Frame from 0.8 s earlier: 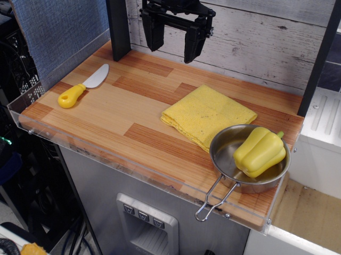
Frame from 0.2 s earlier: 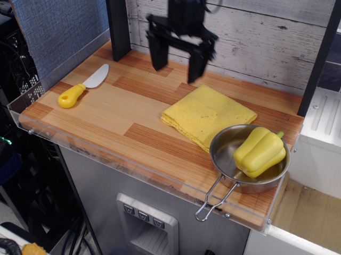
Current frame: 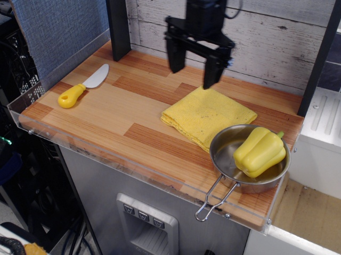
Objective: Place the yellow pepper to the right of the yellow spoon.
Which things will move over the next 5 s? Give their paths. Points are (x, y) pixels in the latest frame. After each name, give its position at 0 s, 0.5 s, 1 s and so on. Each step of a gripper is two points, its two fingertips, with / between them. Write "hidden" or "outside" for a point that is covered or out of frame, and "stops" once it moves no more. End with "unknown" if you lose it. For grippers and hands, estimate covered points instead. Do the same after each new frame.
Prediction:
yellow bell pepper: (259, 152) (259, 152) (259, 152) (259, 152) (255, 157) (256, 159) (256, 157) (259, 153) (275, 134) (263, 113) (206, 87)
steel pan with wire handle: (248, 160) (248, 160) (248, 160) (248, 160) (245, 166) (245, 166) (245, 166) (245, 165) (249, 158) (250, 155) (250, 155)
black robot gripper: (176, 72)/(208, 88) (204, 84)/(235, 104) (233, 102)/(264, 124) (255, 122)/(287, 147) (254, 135)/(284, 161) (248, 139)/(277, 166) (247, 143)/(275, 169) (250, 140)/(278, 166) (265, 121)/(296, 146) (252, 100)/(284, 123) (193, 77)/(226, 92)

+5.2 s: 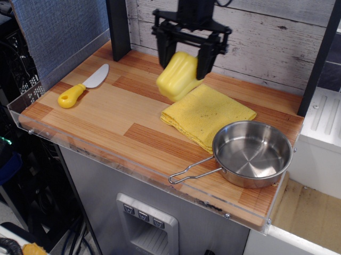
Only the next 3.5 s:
yellow bell pepper: (180, 76) (140, 67) (126, 70) (113, 74) (106, 79) (109, 84) stops
black robot gripper: (166, 68)/(200, 79) (127, 59)/(159, 70) (113, 64)/(144, 72) (99, 68)/(130, 75) (91, 71)/(121, 77) (91, 72)/(123, 78) (119, 50)/(155, 59) (148, 29)/(186, 40)

